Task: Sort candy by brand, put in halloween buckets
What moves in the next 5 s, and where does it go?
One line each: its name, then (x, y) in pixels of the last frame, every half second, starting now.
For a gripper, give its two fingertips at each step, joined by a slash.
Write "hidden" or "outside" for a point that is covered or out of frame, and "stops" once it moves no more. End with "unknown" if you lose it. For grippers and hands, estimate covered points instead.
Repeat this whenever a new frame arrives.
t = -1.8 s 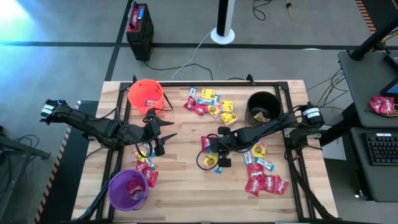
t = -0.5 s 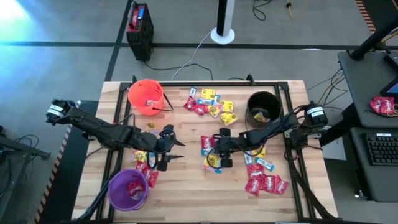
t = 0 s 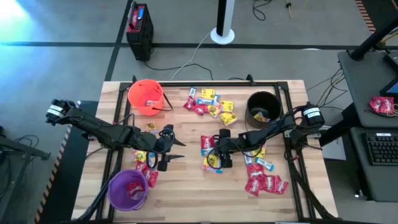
blue and white candy bar: (210, 151) (210, 151) (210, 151) (207, 149) (205, 147) (203, 147) (202, 144) (170, 116) (143, 94) (143, 95) (146, 98)
robot's left gripper: (186, 146)/(184, 156) (186, 146)/(185, 156) (188, 148)/(187, 157) (190, 148)/(189, 156) (195, 145)/(194, 154) (198, 145)/(198, 149) (198, 144)/(198, 144) (169, 114)/(169, 114) (139, 86)/(139, 86) (139, 88)/(141, 91) (149, 88)/(151, 91)
robot's right gripper: (215, 154)/(214, 147) (215, 153)/(214, 149) (215, 150)/(215, 150) (212, 149)/(212, 148) (208, 146)/(208, 146) (207, 146)/(207, 146) (207, 146)/(207, 142) (210, 138)/(212, 128) (209, 138)/(212, 128) (209, 133)/(213, 123) (212, 125)/(217, 115)

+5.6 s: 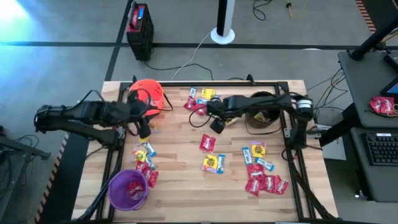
yellow Sour Patch packet: (228, 118) (228, 118) (228, 118) (223, 115) hidden hidden hidden hidden (257, 116) hidden hidden
robot's left gripper: (158, 108)/(159, 112) (154, 110)/(156, 114) (152, 107)/(154, 112) (154, 107)/(156, 111) (155, 108)/(157, 112) (155, 108)/(157, 112) (155, 108)/(157, 112) (155, 109)/(157, 113) (157, 112)/(158, 117) (158, 117)/(159, 122) (159, 117)/(160, 121)
robot's right gripper: (220, 122)/(226, 115) (223, 124)/(228, 117) (223, 123)/(225, 121) (223, 119)/(224, 118) (247, 98)/(248, 98) (259, 107)/(260, 106) (262, 110)/(262, 109) (259, 111)/(265, 108) (244, 108)/(250, 104) (206, 133)/(207, 126) (207, 141)/(208, 135)

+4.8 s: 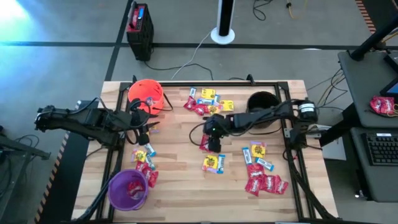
red Skittles packet: (207, 142) (207, 142) (205, 140) (196, 132) (185, 123) (183, 123) (179, 129) (173, 137) (158, 154) (128, 184) (131, 187)
robot's left gripper: (158, 117)/(159, 121) (159, 117)/(160, 121) (159, 117)/(160, 121) (160, 119)/(161, 124) (167, 121)/(169, 128) (176, 122)/(179, 132) (181, 126)/(182, 129) (180, 134)/(180, 134) (150, 156)/(150, 156) (125, 187)/(125, 187) (124, 192)/(124, 193)
robot's right gripper: (207, 140)/(208, 133) (208, 141)/(209, 136) (208, 140)/(208, 140) (196, 131)/(196, 131) (183, 122)/(183, 122) (183, 122)/(183, 122) (182, 125)/(182, 125) (185, 128)/(187, 122) (194, 120)/(196, 112) (195, 114)/(197, 106) (197, 107)/(200, 99)

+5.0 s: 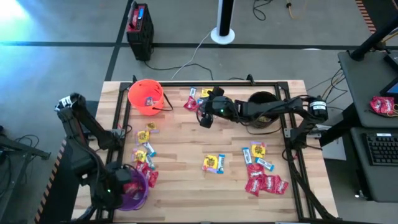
yellow Sour Patch packet: (210, 162) (210, 162) (210, 162) (210, 162) (210, 162) (210, 162) (210, 162) (209, 162) (209, 158) (212, 121) (225, 96)
robot's left gripper: (124, 192)/(124, 193) (122, 188)/(123, 192) (142, 168)/(142, 173) (151, 153)/(151, 157) (162, 146)/(162, 149) (165, 137)/(165, 140) (165, 136)/(165, 139) (165, 132)/(165, 135) (164, 128)/(165, 132) (170, 130)/(170, 133) (173, 102)/(174, 105)
robot's right gripper: (197, 107)/(200, 99) (198, 109)/(201, 101) (201, 127)/(202, 120) (214, 150)/(214, 142) (213, 153)/(213, 146) (208, 159)/(208, 152) (210, 161)/(210, 154) (211, 160)/(210, 156) (210, 155)/(210, 155) (211, 119)/(211, 119) (229, 84)/(229, 83)

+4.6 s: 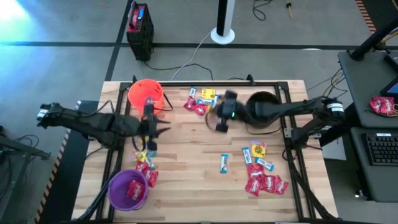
yellow Sour Patch packet: (213, 112) (229, 92) (240, 90) (248, 100) (257, 110) (257, 111) (257, 111) (258, 110) (262, 108) (263, 109) (260, 112)
robot's left gripper: (171, 123)/(171, 126) (174, 98)/(174, 100) (177, 90)/(178, 92) (178, 89)/(179, 91) (176, 91)/(177, 93) (175, 93)/(176, 94) (175, 93)/(176, 94) (171, 99)/(171, 101) (172, 87)/(172, 88) (171, 85)/(172, 86) (171, 80)/(172, 81)
robot's right gripper: (214, 108)/(214, 108) (232, 81)/(232, 81) (252, 87)/(252, 86) (266, 98)/(266, 98) (266, 101)/(266, 101) (270, 103)/(271, 103) (270, 100)/(270, 100) (267, 102)/(267, 102) (271, 102)/(271, 102) (267, 106)/(267, 106) (261, 107)/(266, 106)

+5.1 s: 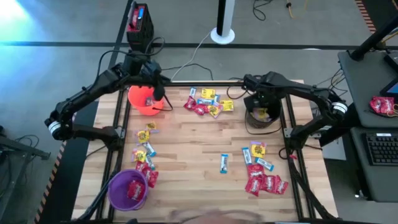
blue and white candy bar: (224, 164) (224, 164) (224, 164) (224, 164) (224, 164) (223, 163) (223, 162) (223, 162) (218, 157) (197, 125) (177, 94)
robot's left gripper: (170, 81)/(171, 82) (163, 81)/(163, 82) (161, 91)/(161, 92) (166, 76)/(167, 77) (161, 70)/(161, 71) (170, 82)/(170, 84) (170, 97)/(170, 99) (177, 108)/(176, 110) (175, 107)/(175, 109) (168, 104)/(169, 106) (165, 95)/(165, 97)
robot's right gripper: (259, 103)/(266, 101) (237, 86)/(242, 84) (231, 123)/(232, 120) (231, 147)/(228, 142) (225, 156)/(220, 152) (229, 159)/(225, 154) (227, 163)/(223, 158) (228, 164)/(225, 159) (223, 157)/(223, 156) (206, 139)/(206, 139) (180, 86)/(180, 86)

